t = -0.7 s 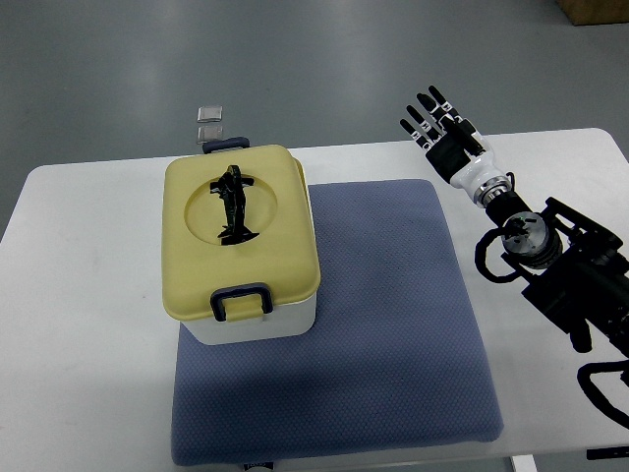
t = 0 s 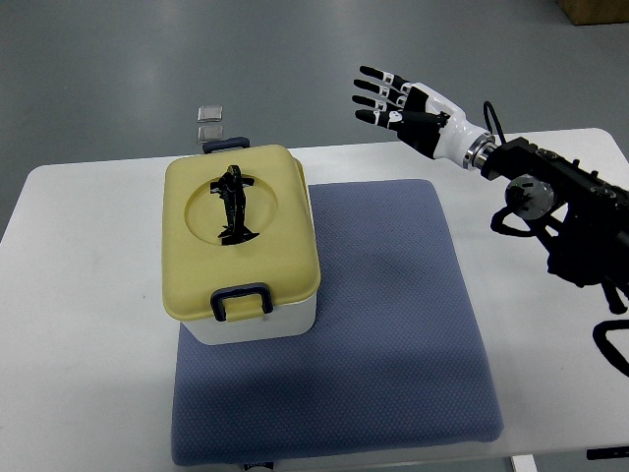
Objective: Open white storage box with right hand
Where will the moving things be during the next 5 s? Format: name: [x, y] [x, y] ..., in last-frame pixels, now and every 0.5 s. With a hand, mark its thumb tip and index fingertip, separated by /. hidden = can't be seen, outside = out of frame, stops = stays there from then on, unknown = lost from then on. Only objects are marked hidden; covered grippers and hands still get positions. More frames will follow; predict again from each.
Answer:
yellow lid with black handle: [240, 231] [240, 231] [240, 231] [240, 231] [240, 231] [238, 231] [227, 230] [240, 218] [317, 178] [394, 139] [457, 167]
right robot hand: [358, 114]/[362, 69] [328, 140]/[293, 94] [298, 166]/[225, 119] [272, 184]/[189, 138] [253, 196]/[177, 159] [244, 198]/[190, 180] [239, 191]/[214, 189] [254, 173]/[232, 172] [330, 127]/[303, 125] [406, 81]/[375, 78] [479, 122]/[452, 118]

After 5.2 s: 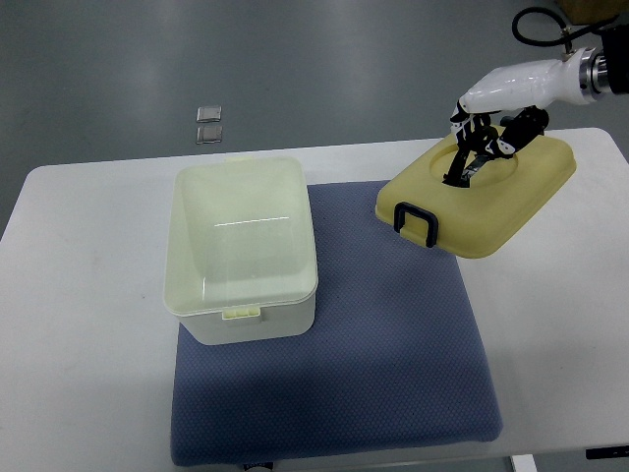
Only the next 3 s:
yellow lid with black handle: [477, 190] [408, 228] [397, 250] [391, 257] [389, 261] stops
right robot hand: [489, 149]/[465, 147] [427, 191]/[404, 190] [397, 217]/[375, 215] [397, 194]/[349, 149] [414, 164]/[366, 108] [443, 130]/[413, 84] [473, 96]/[460, 60]

